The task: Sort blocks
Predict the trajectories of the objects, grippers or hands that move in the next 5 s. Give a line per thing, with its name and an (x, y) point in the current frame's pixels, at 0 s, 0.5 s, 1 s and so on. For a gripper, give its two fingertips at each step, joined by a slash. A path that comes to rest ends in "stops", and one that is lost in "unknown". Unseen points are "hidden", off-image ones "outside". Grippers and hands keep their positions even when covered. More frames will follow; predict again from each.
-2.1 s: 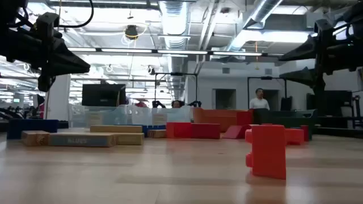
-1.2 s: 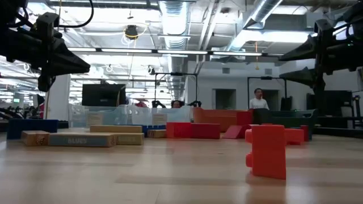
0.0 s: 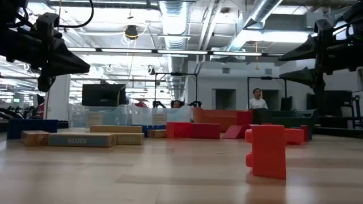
plain wooden block: (116, 133) (116, 133) (116, 133) (116, 133) (116, 133) (116, 133) (116, 133) (116, 133) hidden (129, 84) hidden
tan printed wooden block: (117, 139) (117, 139) (117, 139) (117, 139) (117, 139) (117, 139) (117, 139) (118, 139) (122, 136) stops
robot's left gripper: (87, 75)/(88, 73) (90, 68)/(91, 66) (90, 57)/(89, 56) (96, 52)/(96, 50) (106, 61)/(105, 59) (122, 71)/(122, 67) (126, 115)/(131, 114) (113, 120)/(109, 119) (106, 138)/(102, 140) (112, 118)/(110, 118) (134, 87)/(135, 87)
robot's right gripper: (278, 61)/(280, 79) (278, 61)/(280, 79) (277, 55)/(279, 73) (276, 65)/(281, 80) (279, 53)/(276, 72) (270, 69)/(272, 81) (250, 76)/(255, 83) (251, 76)/(255, 82) (249, 71)/(254, 78) (249, 71)/(254, 78) (242, 71)/(248, 78)

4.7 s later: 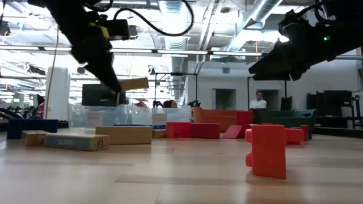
tan printed wooden block: (124, 135) (124, 135) (124, 135) (124, 135) (124, 135) (124, 135) (140, 109) (155, 94) hidden hidden hidden
robot's left gripper: (120, 90)/(120, 91) (141, 96)/(142, 96) (147, 110)/(149, 111) (153, 93)/(154, 93) (134, 97)/(131, 93) (124, 133)/(123, 133) (133, 132)/(132, 133) (158, 88)/(158, 88) (154, 105)/(157, 106) (145, 90)/(144, 89) (102, 110)/(83, 110)
robot's right gripper: (248, 71)/(253, 78) (232, 68)/(240, 73) (229, 63)/(237, 68) (230, 64)/(237, 68) (230, 66)/(237, 70) (230, 65)/(237, 70) (230, 65)/(237, 70) (227, 60)/(235, 66) stops

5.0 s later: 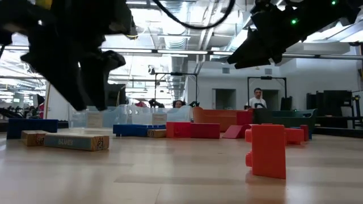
dark blue rectangular block: (32, 129) (32, 129) (32, 129) (32, 129) (32, 129) (57, 118) (89, 102) hidden hidden hidden hidden
robot's left gripper: (102, 110)/(83, 110) (97, 128)/(73, 132) (65, 112)/(43, 116) (34, 110)/(25, 115) (24, 132)/(18, 135) (43, 132)/(40, 133) (91, 100)/(92, 101) (92, 112)/(94, 114) (96, 97)/(99, 98) (45, 81)/(43, 77) outside

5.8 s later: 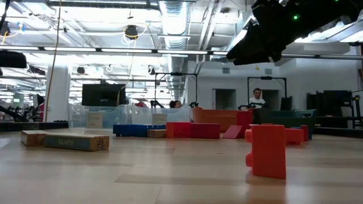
dark red rectangular block: (205, 131) (205, 131) (205, 131) (205, 131) (205, 131) (205, 131) (205, 131) (205, 131) (205, 131) (205, 118) (206, 86)
robot's left gripper: outside outside (9, 118)/outside (99, 82)/(96, 87) (104, 107)/(104, 109) (106, 102)/(109, 108) (129, 88)/(131, 86) (171, 96)/(172, 95) (211, 115)/(211, 118) (204, 135)/(203, 138) (203, 94)/(204, 95)
robot's right gripper: (227, 57)/(234, 64) (227, 57)/(235, 64) (227, 57)/(235, 64) (227, 56)/(234, 63) (227, 57)/(235, 64) (230, 58)/(237, 65) (231, 60)/(237, 67) (233, 61)/(238, 69) (268, 87)/(272, 87) (266, 84)/(270, 85) (260, 70)/(262, 73)

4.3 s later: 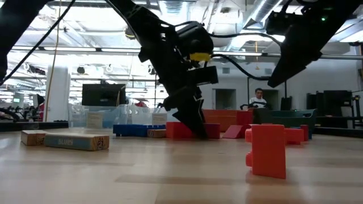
dark red rectangular block: (205, 131) (205, 99) (207, 66) (212, 40) (215, 25) (216, 22) (217, 27) (221, 45) (225, 73) (228, 101) hidden
robot's left gripper: (204, 134)/(203, 139) (204, 118)/(204, 120) (204, 75)/(205, 75) (216, 38)/(217, 34) (217, 31)/(219, 27) (219, 25)/(220, 21) (218, 28)/(220, 22) (181, 70)/(183, 69) (156, 72)/(156, 69) (152, 87)/(152, 87) (152, 88)/(151, 88)
robot's right gripper: (268, 85)/(271, 86) (262, 77)/(265, 79) (247, 42)/(252, 46) outside/(219, 4) (201, 3)/(205, 15) (201, 10)/(205, 19) (202, 18)/(205, 23) (208, 43)/(212, 45) (220, 76)/(225, 76) (221, 104)/(227, 104) (217, 91)/(224, 91)

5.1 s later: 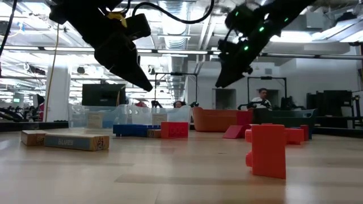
tall red block: (244, 123) (244, 123) (244, 123) (244, 123) (243, 121) (226, 95) hidden hidden hidden hidden hidden
dark red arch block: (296, 133) (296, 133) (296, 133) (296, 133) (296, 133) (296, 133) (296, 133) (296, 133) (296, 133) (299, 133) (307, 133)
robot's left gripper: (151, 88)/(151, 89) (150, 89)/(149, 89) (150, 89)/(149, 90) (150, 89)/(149, 90) (149, 90)/(148, 90) (150, 90)/(148, 90) (146, 92)/(144, 94) (150, 90)/(149, 91) (151, 89)/(150, 90) (148, 92)/(147, 93) (147, 93)/(145, 95)
robot's right gripper: (216, 86)/(223, 87) (243, 98)/(248, 99) (243, 110)/(249, 109) (236, 118)/(244, 117) (235, 118)/(239, 118) (220, 98)/(226, 97) (214, 96)/(220, 96) (258, 107)/(250, 105) (250, 110)/(242, 108) (259, 136)/(249, 131) (259, 137)/(255, 135)

